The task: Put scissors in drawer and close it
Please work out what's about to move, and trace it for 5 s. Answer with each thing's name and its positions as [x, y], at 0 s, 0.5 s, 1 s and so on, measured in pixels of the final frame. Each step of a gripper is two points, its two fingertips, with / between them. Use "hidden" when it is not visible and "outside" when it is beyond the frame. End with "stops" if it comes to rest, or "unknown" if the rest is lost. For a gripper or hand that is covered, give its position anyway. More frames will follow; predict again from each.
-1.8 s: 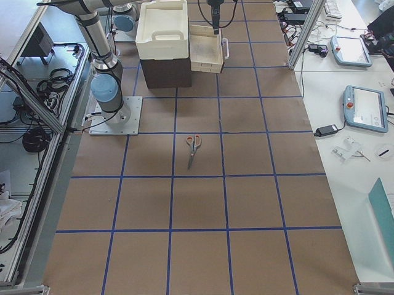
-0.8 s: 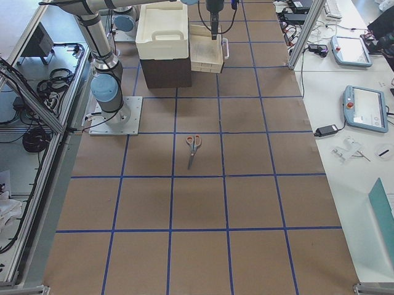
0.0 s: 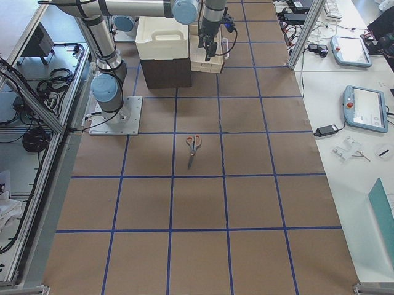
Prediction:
robot's right gripper: [201, 48]/[207, 60] [193, 88]/[206, 100] [184, 123]/[201, 130] [181, 140]/[198, 146] [183, 147]/[200, 151] [184, 149]/[200, 151] [184, 149]/[199, 151] [186, 150]/[198, 151] [189, 151]/[196, 152] [190, 152]/[195, 152] [195, 153]/[201, 154]

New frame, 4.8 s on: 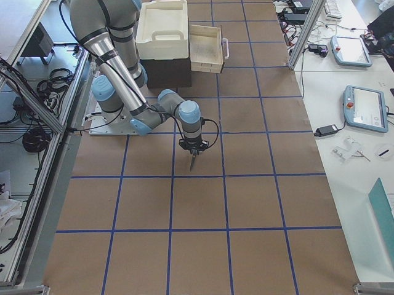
orange-handled scissors: [195, 151] [205, 137] [216, 122] [220, 95] [218, 71] [216, 46] [212, 38] [209, 38] [208, 41] stops
robot's right gripper: [192, 153]/[198, 153] [200, 151]/[206, 151] [214, 127]/[220, 127] [219, 93]/[225, 93] [216, 67]/[222, 67] [213, 48]/[219, 48] [210, 40]/[215, 39] [206, 38]/[212, 38] [205, 43]/[210, 43] stops

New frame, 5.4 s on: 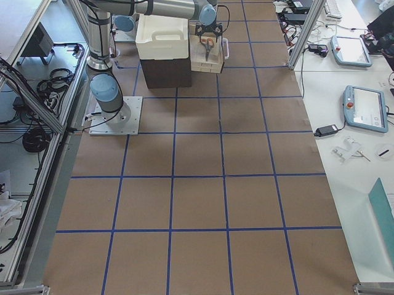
robot's left gripper: outside outside outside outside [241, 1]/[241, 9] [246, 19]/[246, 28] [243, 35]/[242, 44] [237, 38]/[237, 47] [233, 37]/[233, 46] [231, 35]/[230, 44] [229, 34]/[228, 43]
robot's right gripper: [202, 42]/[215, 42] [206, 36]/[222, 37] [207, 34]/[221, 39] [207, 30]/[213, 40] [209, 27]/[211, 39] [214, 24]/[216, 35] [215, 27]/[217, 38] [213, 31]/[213, 43] stops

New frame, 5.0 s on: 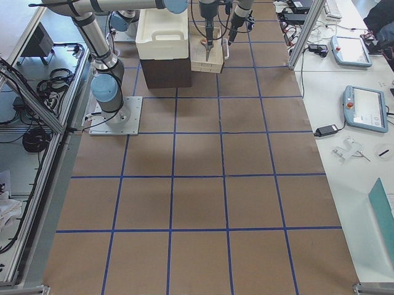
orange-handled scissors: [207, 47] [206, 47] [203, 46] [199, 45] [196, 44] [195, 44] [195, 45] [195, 45] [193, 45] stops
wooden drawer with white handle: [207, 49] [205, 48] [202, 47] [199, 46] [196, 45] [195, 46] [195, 47] [195, 47] [193, 47] stops
robot's left gripper: [229, 34]/[229, 43] [228, 33]/[227, 41] [225, 30]/[224, 39] [221, 29]/[220, 38] [217, 27]/[216, 35] [217, 25]/[216, 33] [225, 28]/[224, 36] [225, 35]/[223, 44] [222, 39]/[220, 48] [218, 39]/[216, 47] [215, 37]/[213, 46]

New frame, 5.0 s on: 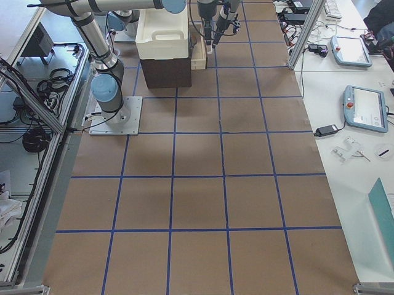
wooden drawer with white handle: [191, 47] [187, 47] [183, 47] [180, 47] [178, 47] stops
robot's left gripper: [215, 37]/[213, 46] [211, 36]/[209, 45] [206, 35]/[205, 44] [202, 35]/[200, 44] [200, 35]/[198, 44] [198, 35]/[197, 44] [199, 34]/[198, 43] [208, 22]/[208, 30] outside/[220, 0] outside outside

